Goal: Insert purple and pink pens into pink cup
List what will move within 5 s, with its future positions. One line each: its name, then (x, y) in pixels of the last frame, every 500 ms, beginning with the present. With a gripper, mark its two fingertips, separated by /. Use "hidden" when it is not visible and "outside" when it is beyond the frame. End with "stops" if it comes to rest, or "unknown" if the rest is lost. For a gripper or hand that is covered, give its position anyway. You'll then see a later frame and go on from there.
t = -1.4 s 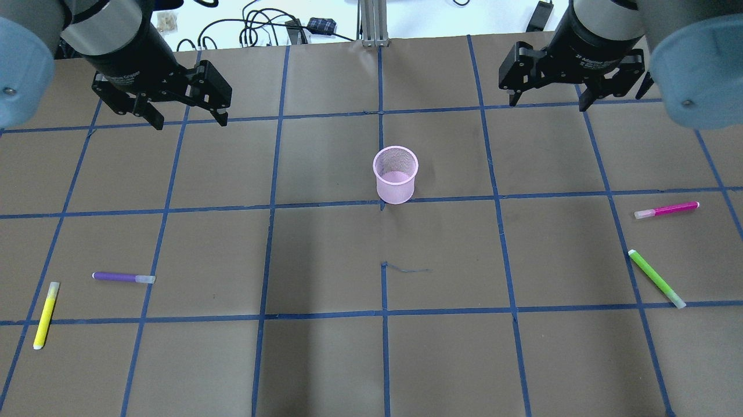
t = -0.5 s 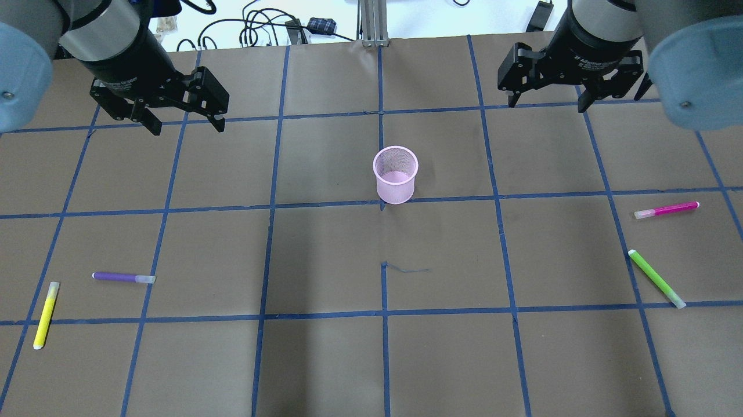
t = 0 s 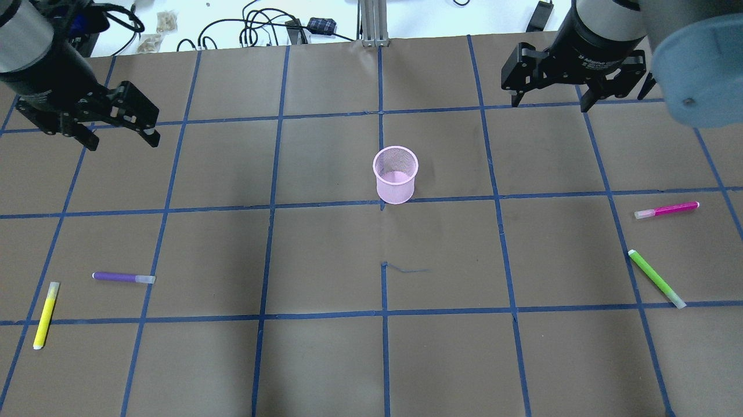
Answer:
robot's left gripper: (95, 143)/(154, 140) (8, 172)/(60, 150) outside/(30, 188) (28, 268)/(63, 224) (39, 282)/(67, 240) (54, 286)/(79, 246) (67, 291)/(90, 254) (77, 294)/(97, 262) (86, 289)/(101, 262) (93, 282)/(103, 264) (94, 276)/(99, 268)
robot's right gripper: (516, 101)/(580, 106) (592, 106)/(657, 100) (716, 132)/outside outside (731, 192)/(732, 155) (724, 203)/(710, 167) (715, 212)/(695, 175) (701, 221)/(683, 188) (697, 221)/(681, 193) (694, 218)/(681, 194) (692, 216)/(682, 198)

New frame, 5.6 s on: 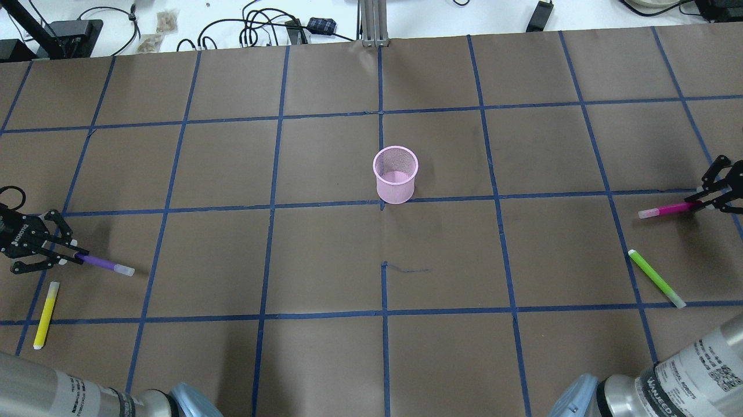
purple pen: (104, 264) (81, 246) (69, 225) (80, 210) (96, 195) (111, 182) (119, 179) (126, 177) (145, 167) (186, 144) (268, 131)
pink pen: (671, 210) (675, 177) (603, 130) (539, 127) (480, 136) (424, 144) (415, 155) (406, 166) (401, 173) stops
robot's left gripper: (75, 265)/(80, 257) (47, 245)/(52, 237) (30, 223)/(36, 214) (37, 193)/(43, 184) (54, 174)/(62, 165) (69, 166)/(77, 157) (83, 162)/(91, 153) (92, 162)/(101, 153) (103, 151)/(111, 143) (171, 118)/(180, 111) (250, 110)/(258, 102)
robot's right gripper: (692, 208)/(688, 201) (706, 180)/(702, 172) (641, 126)/(639, 119) (524, 109)/(525, 101) (452, 131)/(453, 124) (444, 142)/(445, 134) (440, 153)/(441, 146) (434, 162)/(436, 145) (446, 149)/(458, 109) (513, 113)/(551, 78) (518, 103)/(581, 95)

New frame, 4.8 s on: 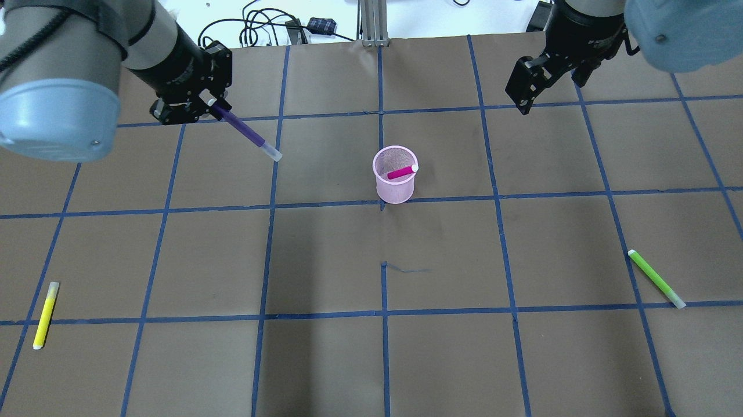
purple pen: (245, 131) (298, 131) (340, 133) (357, 140) (370, 146) (379, 154) hidden hidden hidden hidden hidden
robot's left gripper: (219, 112)/(226, 104) (284, 110)/(291, 103) (320, 120)/(326, 112) (337, 124)/(343, 117) (344, 129)/(350, 122) (351, 138)/(357, 131) (360, 145)/(366, 138) (359, 158)/(364, 151) (360, 155)/(366, 148) (354, 157)/(375, 133) (333, 143)/(368, 110)
robot's right gripper: (523, 108)/(578, 86) (505, 104)/(569, 103) (502, 111)/(565, 111) stops

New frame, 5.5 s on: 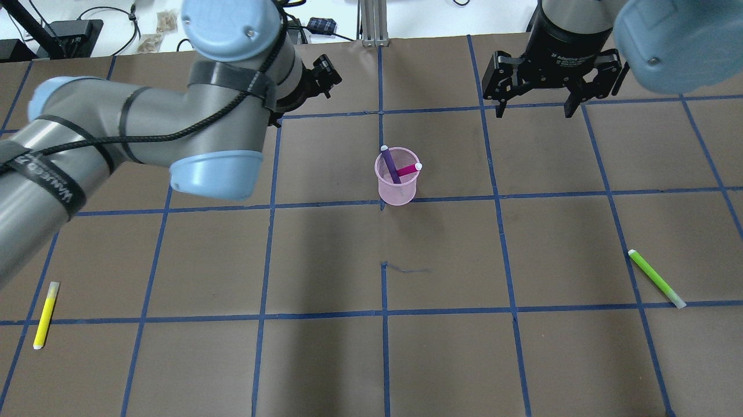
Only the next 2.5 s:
robot's left gripper: (280, 121)/(324, 93) (193, 113)/(249, 97) (146, 115)/(207, 110) (136, 117)/(196, 121) (131, 133)/(193, 128) (136, 126)/(197, 117)

